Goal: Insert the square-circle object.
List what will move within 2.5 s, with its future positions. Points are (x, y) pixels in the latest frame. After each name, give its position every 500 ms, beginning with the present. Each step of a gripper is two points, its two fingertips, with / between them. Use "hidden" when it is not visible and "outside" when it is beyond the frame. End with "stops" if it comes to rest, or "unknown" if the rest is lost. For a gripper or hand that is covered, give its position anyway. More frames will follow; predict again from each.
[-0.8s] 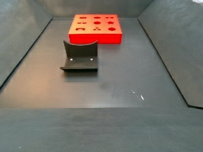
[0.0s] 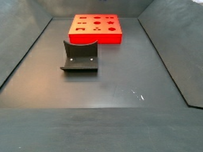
blue two-pronged square-circle peg: (102, 0) (104, 3) (108, 5) (110, 7) stops
robot gripper: outside outside (104, 1)/(115, 1) (105, 3)/(115, 3) (105, 6)/(115, 6) (105, 8)/(115, 8)

